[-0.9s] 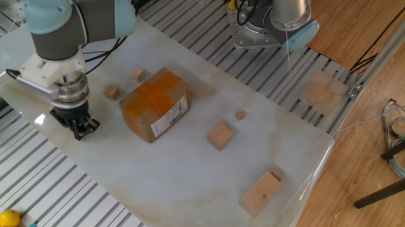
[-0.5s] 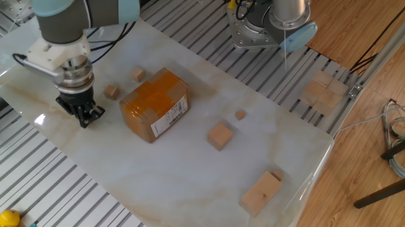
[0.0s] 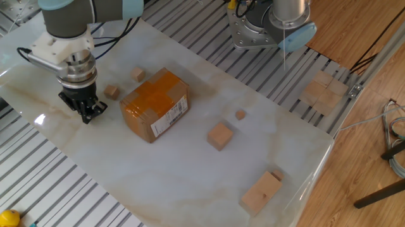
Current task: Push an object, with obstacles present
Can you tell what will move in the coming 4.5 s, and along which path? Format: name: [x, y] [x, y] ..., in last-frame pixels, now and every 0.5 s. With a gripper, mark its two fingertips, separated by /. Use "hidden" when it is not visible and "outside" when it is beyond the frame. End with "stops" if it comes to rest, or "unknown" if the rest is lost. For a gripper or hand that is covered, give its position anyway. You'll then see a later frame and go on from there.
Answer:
gripper: [88, 122]/[87, 121] [84, 126]/[84, 126] [87, 124]/[87, 124] [93, 117]/[92, 117] [94, 116]/[94, 115] [90, 119]/[89, 119] [90, 115]/[89, 115] [95, 109]/[95, 109] stops

